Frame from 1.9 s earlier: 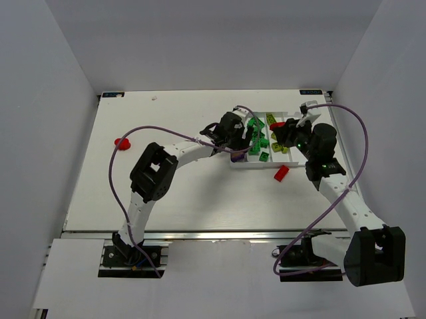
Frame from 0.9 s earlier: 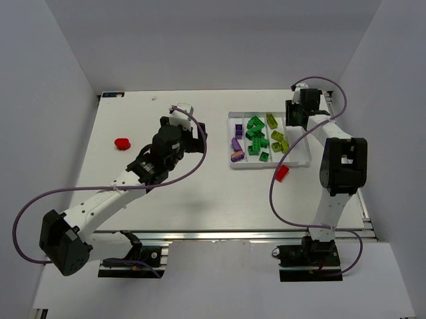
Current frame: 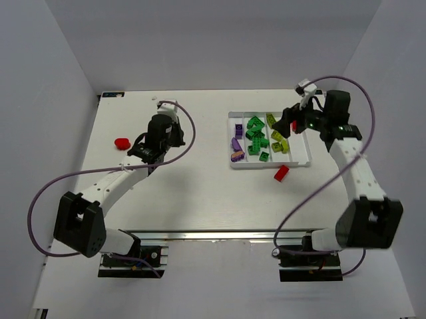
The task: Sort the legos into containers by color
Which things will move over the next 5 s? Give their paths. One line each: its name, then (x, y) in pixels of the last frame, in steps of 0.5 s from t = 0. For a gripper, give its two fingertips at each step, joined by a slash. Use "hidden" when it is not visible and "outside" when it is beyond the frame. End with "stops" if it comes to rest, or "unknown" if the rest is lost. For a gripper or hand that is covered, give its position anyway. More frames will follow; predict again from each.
red rectangular lego brick: hidden hidden (156, 150) (192, 147) (239, 141) (283, 133) (288, 132) (293, 132) (298, 143) (299, 149) (300, 150)
robot's left gripper: (182, 133)/(183, 133) (155, 145)/(172, 139) (150, 151)/(164, 145) (157, 148)/(161, 146) (243, 135)/(247, 137) (284, 137)/(287, 139) (298, 124)/(301, 126) (294, 133)/(297, 135) (296, 133)/(303, 137) (298, 138)/(299, 138) (255, 105)/(255, 105)
robot's right gripper: (272, 125)/(286, 115) (254, 153)/(256, 148) (254, 150)/(257, 144) (256, 148)/(257, 144) (295, 127)/(295, 127) (297, 125)/(297, 125) (298, 125)/(298, 125) (298, 125)/(298, 125) (298, 125)/(298, 125) (298, 125)/(298, 125) (291, 130)/(299, 125)

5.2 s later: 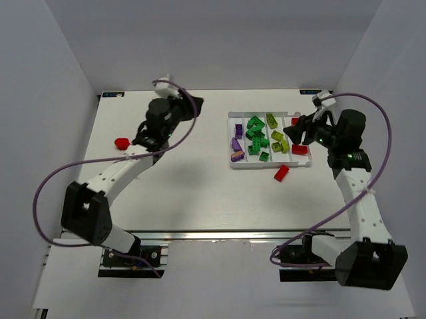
red rectangular lego brick: (282, 173) (282, 173) (281, 173) (281, 172) (286, 169) (290, 144) (292, 134) (292, 137) stops
robot's left gripper: (195, 101)/(205, 100) (155, 141)/(173, 133) (155, 141)/(172, 133) (155, 141)/(173, 133) (155, 141)/(173, 133) (154, 141)/(171, 133) (153, 141)/(171, 133) (154, 143)/(172, 135) (137, 153)/(149, 144) (123, 153)/(135, 138) (121, 150)/(129, 138)
robot's right gripper: (283, 129)/(294, 123) (270, 160)/(289, 160) (274, 169)/(290, 170) (276, 174)/(288, 175) (284, 174)/(291, 175) (288, 144)/(295, 144) (291, 135)/(297, 135) (286, 133)/(300, 131) (270, 149)/(273, 143) (267, 158)/(270, 149) (268, 158)/(271, 149)

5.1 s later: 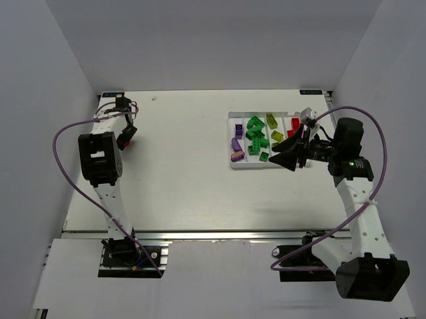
red rounded lego piece: (122, 144) (122, 144) (120, 143) (119, 142) (131, 142) (188, 139) (254, 134) (282, 134) (297, 133) (298, 137) (299, 136)
robot's left gripper: (121, 150)/(129, 139) (123, 151)/(129, 144) (112, 151)/(122, 137) (112, 147)/(119, 136) (119, 144)/(127, 134) (179, 136)/(186, 132) (256, 126)/(264, 127) (282, 126)/(288, 127) (292, 124)/(298, 124) (288, 123)/(298, 124) (289, 128)/(296, 129)
robot's right gripper: (268, 157)/(271, 148) (273, 156)/(276, 147) (277, 156)/(279, 148) (277, 156)/(279, 148) (280, 156)/(282, 147) (284, 156)/(286, 147) (290, 154)/(292, 146) (294, 153)/(297, 144) (298, 151)/(302, 143) (301, 150)/(305, 143) (303, 150)/(307, 142)

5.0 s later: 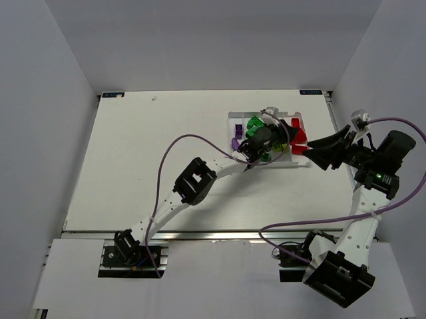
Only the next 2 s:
robot's left gripper: (290, 127)/(298, 128) (224, 91)/(243, 91) (183, 134)/(204, 140) (183, 140)/(203, 148) (181, 139)/(202, 147)
robot's right gripper: (303, 150)/(307, 142) (301, 152)/(314, 138) (302, 155)/(321, 146) (307, 158)/(325, 159) (316, 157)/(336, 161)

